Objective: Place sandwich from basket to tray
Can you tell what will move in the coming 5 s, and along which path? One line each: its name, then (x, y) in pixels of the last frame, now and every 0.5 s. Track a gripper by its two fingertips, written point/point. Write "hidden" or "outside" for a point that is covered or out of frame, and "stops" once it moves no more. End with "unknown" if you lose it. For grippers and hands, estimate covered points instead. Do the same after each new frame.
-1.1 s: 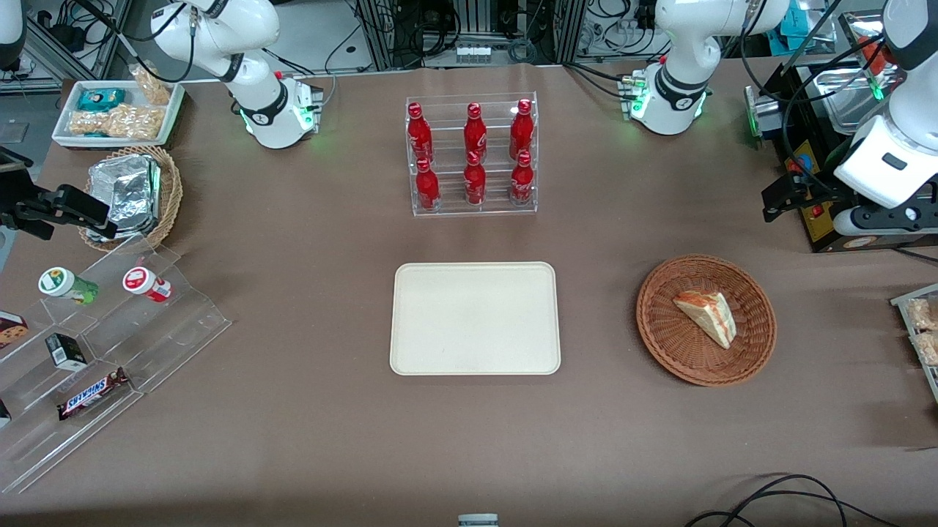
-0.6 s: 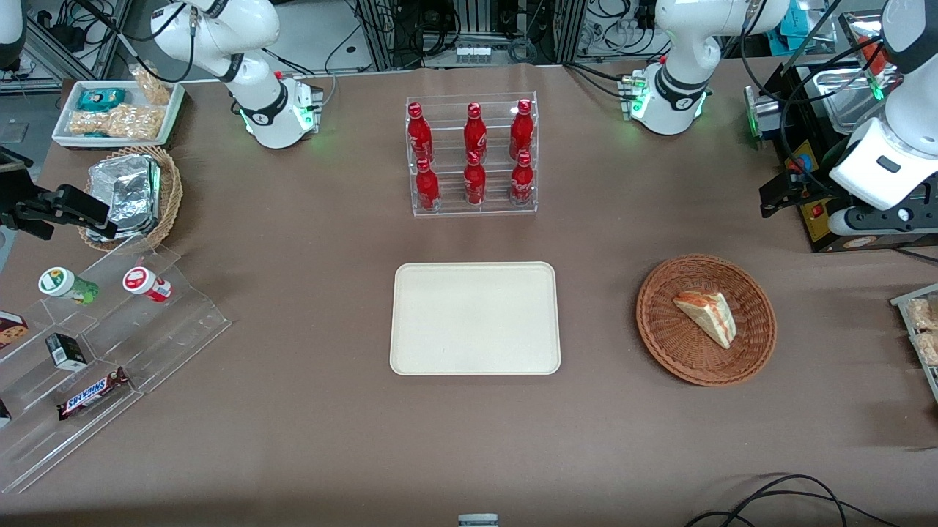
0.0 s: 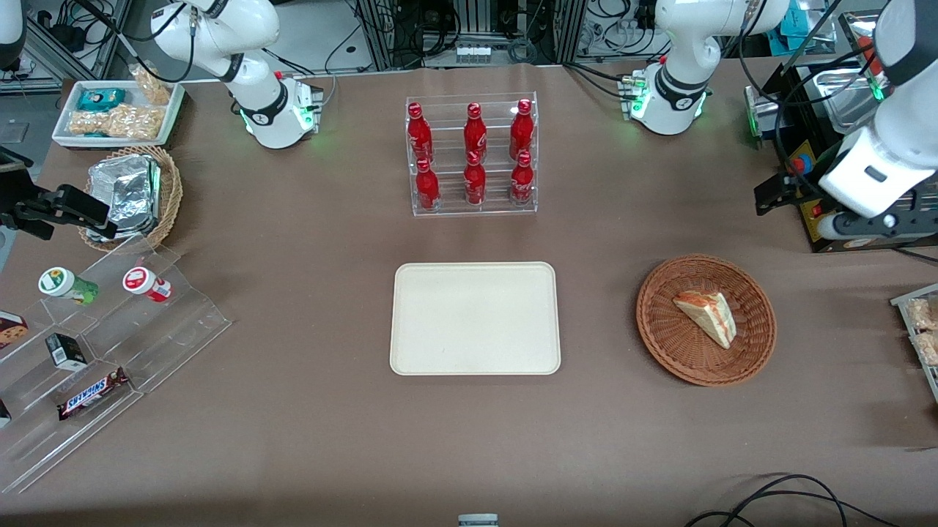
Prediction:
wedge sandwich: (708, 316) (708, 316) (708, 316) (708, 316) (710, 313) (694, 303) (607, 314) (532, 318) (488, 316) (479, 319) (479, 319)
gripper: (759, 211)/(817, 208) (712, 272)/(759, 269) (704, 303)/(739, 280) (711, 319)/(733, 289) (709, 313)/(718, 295) (719, 296)/(724, 289) (608, 304)/(613, 300) (527, 299)/(532, 297) (485, 301)/(491, 299) (471, 306)/(489, 303) (491, 282)/(537, 272)

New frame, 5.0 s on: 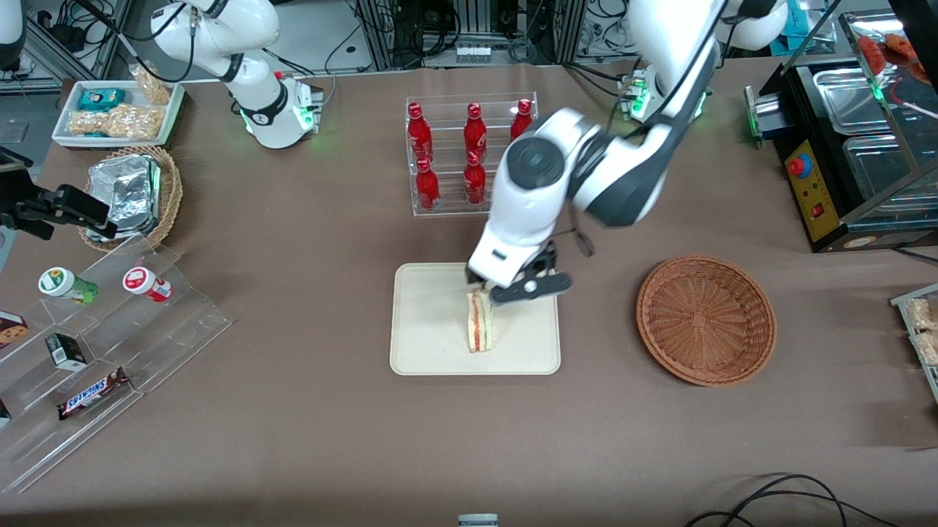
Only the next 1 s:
gripper: (486, 285)/(532, 275) (576, 291)/(621, 274) (666, 258)/(715, 246)

